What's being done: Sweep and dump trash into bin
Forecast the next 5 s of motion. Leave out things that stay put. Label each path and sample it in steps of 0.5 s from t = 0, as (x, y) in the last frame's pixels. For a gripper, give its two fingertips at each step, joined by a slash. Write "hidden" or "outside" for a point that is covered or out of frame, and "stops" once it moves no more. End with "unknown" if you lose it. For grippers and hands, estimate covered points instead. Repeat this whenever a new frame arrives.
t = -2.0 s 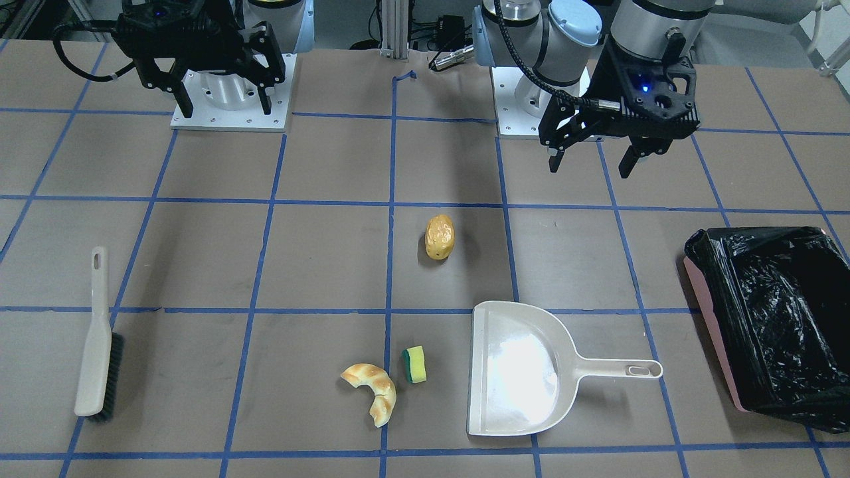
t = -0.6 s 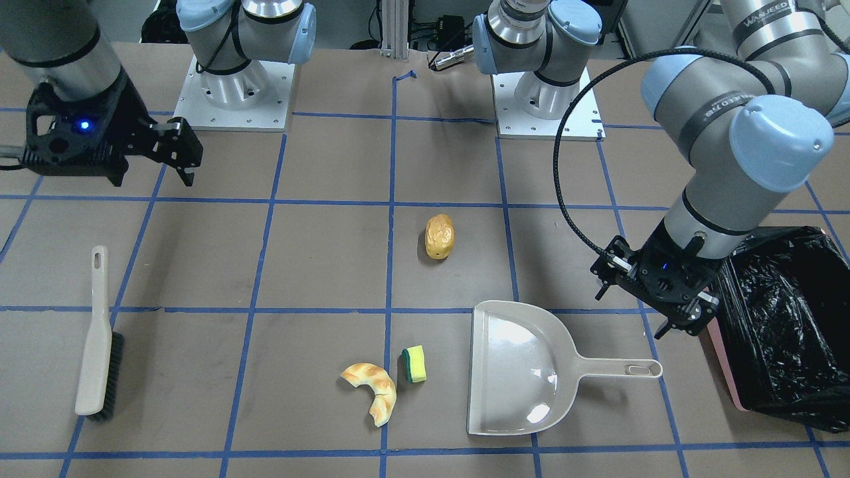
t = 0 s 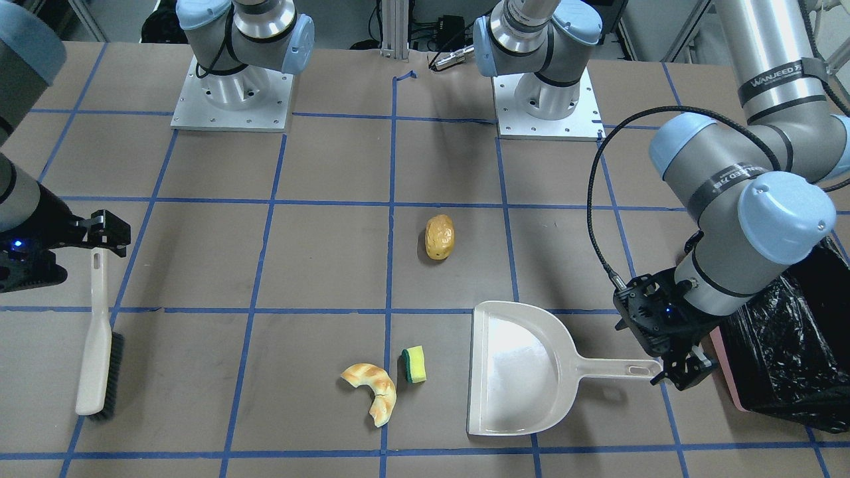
white hand brush: (97, 348) (97, 348) (98, 348) (100, 348) (107, 348) (168, 350) (229, 352) (297, 350) (372, 345) (445, 339) (501, 329)
croissant: (375, 389) (375, 389) (375, 389) (375, 389) (375, 389) (375, 389) (375, 389) (394, 391) (429, 396) (465, 400) (510, 413)
yellow-green sponge: (414, 364) (414, 364) (414, 364) (414, 364) (414, 364) (414, 364) (414, 364) (429, 363) (454, 360) (481, 360) (542, 385)
robot's left gripper: (653, 380)/(620, 330) (636, 397)/(622, 348) (627, 400)/(617, 354) (623, 395)/(614, 355) (619, 382)/(614, 364) (624, 380)/(619, 361) (621, 377)/(616, 358) (614, 375)/(610, 356) stops
robot's right gripper: (123, 252)/(58, 261) (113, 279)/(55, 291) (126, 278)/(75, 289) (114, 282)/(88, 287) (110, 285)/(95, 288) (127, 285)/(111, 287) (223, 288)/(208, 287) (326, 291)/(312, 290) (389, 291)/(376, 289) (454, 279)/(441, 279) (508, 259)/(494, 259)

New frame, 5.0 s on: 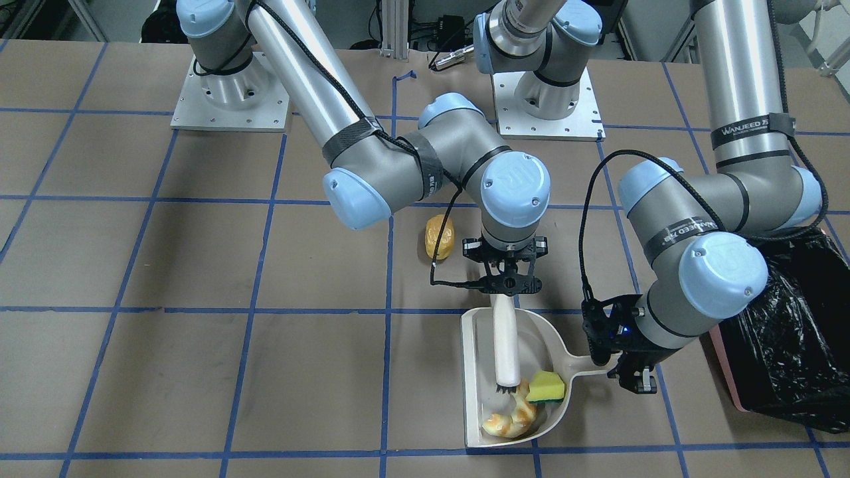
white hand brush: (505, 328) (459, 281) (413, 234) (379, 196) (393, 193) (413, 197) (449, 219) (472, 237) (466, 244) (359, 279) (239, 317)
white dustpan: (523, 374) (528, 365) (534, 356) (536, 341) (530, 300) (524, 268) (523, 262) (521, 258) (519, 261) (554, 268) (593, 276)
croissant: (513, 414) (519, 403) (525, 391) (529, 374) (522, 333) (516, 300) (512, 294) (512, 290) (520, 293) (561, 301) (607, 311)
yellow-green sponge: (546, 386) (552, 377) (557, 367) (560, 351) (551, 310) (544, 277) (542, 271) (541, 266) (543, 262) (579, 265) (620, 268)
yellow-brown potato: (440, 236) (440, 236) (440, 236) (440, 236) (440, 236) (447, 239) (479, 251) (501, 261) (501, 266) (538, 272) (579, 279)
robot's left gripper: (612, 374)/(607, 355) (612, 373)/(608, 354) (616, 367)/(611, 348) (624, 336)/(620, 318) (607, 283)/(603, 267) (602, 260)/(598, 245) (598, 252)/(595, 238) (598, 252)/(595, 238) (597, 255)/(594, 240) (593, 260)/(589, 246) (619, 265)/(612, 250)
robot's right gripper: (507, 258)/(493, 258) (459, 229)/(444, 228) (408, 167)/(395, 164) (415, 141)/(404, 135) (423, 134)/(413, 129) (440, 158)/(429, 153) (468, 185)/(456, 182) (484, 184)/(472, 185) (465, 189)/(453, 189) (403, 199)/(389, 199) (260, 253)/(245, 253)

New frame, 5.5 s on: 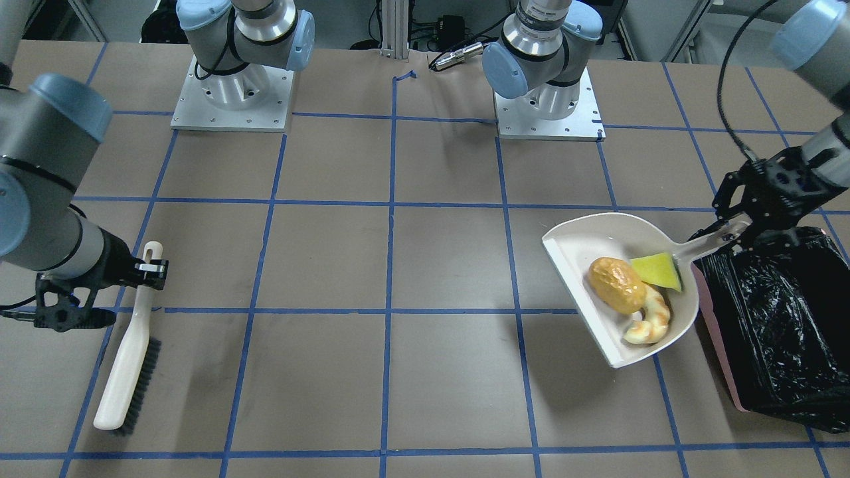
white hand brush: (131, 352) (109, 359) (88, 365) (91, 363) stops
white dustpan: (628, 283) (733, 273) (834, 263) (835, 256) (837, 250) (842, 255) (847, 261) (845, 271) (840, 286) (831, 301) (776, 326)
croissant: (648, 319) hidden hidden hidden (837, 290) (804, 300) (772, 309) (758, 313) (758, 313) (758, 313) hidden
yellow-green sponge: (656, 271) hidden hidden hidden (819, 253) (811, 283) (804, 313) hidden hidden hidden hidden
yellow-brown potato: (616, 284) (728, 275) (833, 267) (784, 277) (739, 285) (743, 280) (747, 274) (749, 272) (749, 272) (749, 272) hidden
robot's left gripper: (719, 253)/(707, 236) (834, 225)/(817, 211) outside outside outside outside outside outside outside outside outside
robot's right gripper: (160, 285)/(144, 284) (115, 299)/(99, 299) (113, 298)/(98, 297) (116, 298)/(100, 298) (124, 299)/(87, 298) (115, 302)/(62, 301) (107, 269)/(40, 266) (178, 212)/(111, 203) (204, 151)/(135, 143) (212, 150)/(143, 145) (215, 154)/(148, 149)

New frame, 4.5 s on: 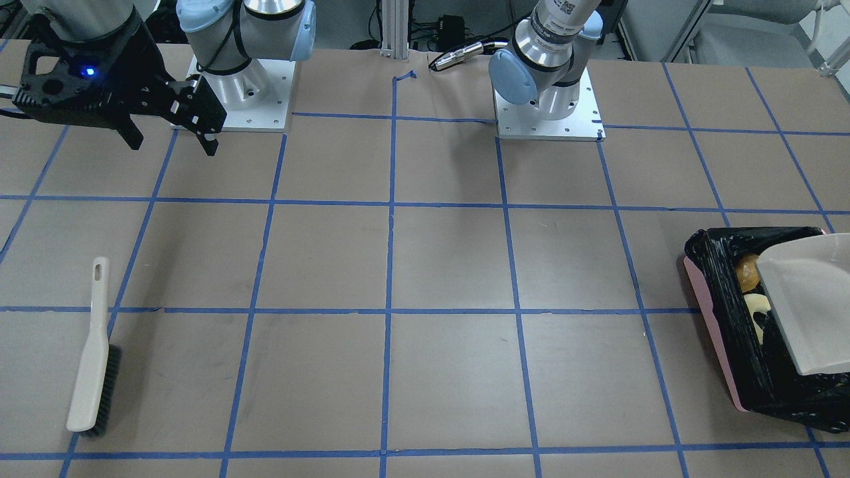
white dustpan: (834, 300) (779, 325) (691, 354) (606, 378) (556, 382) (546, 382) (537, 382) (531, 382) stops
robot's left gripper: outside outside (824, 336)/(809, 316) (705, 369)/(695, 349) (643, 383)/(637, 364) (627, 387)/(623, 368) (622, 387)/(618, 368) (616, 382)/(611, 361) (626, 384)/(609, 330) (623, 354)/(594, 299) (618, 330)/(577, 281)

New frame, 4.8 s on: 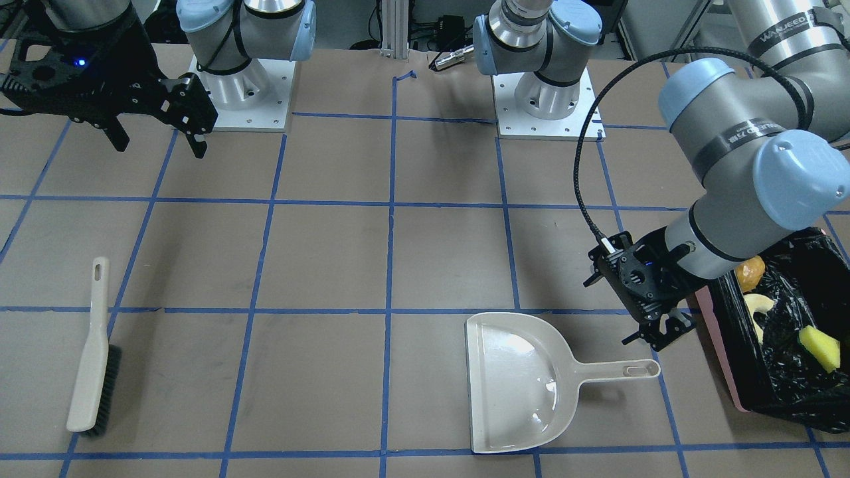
robot's left gripper: (623, 340)/(588, 288) (619, 320)/(572, 275) (628, 300)/(573, 267) (635, 281)/(576, 260) (635, 264)/(576, 249) (641, 255)/(579, 241) (632, 232)/(566, 223) (610, 224)/(544, 215) (609, 222)/(544, 214) (607, 217)/(544, 209) (609, 215)/(545, 207)

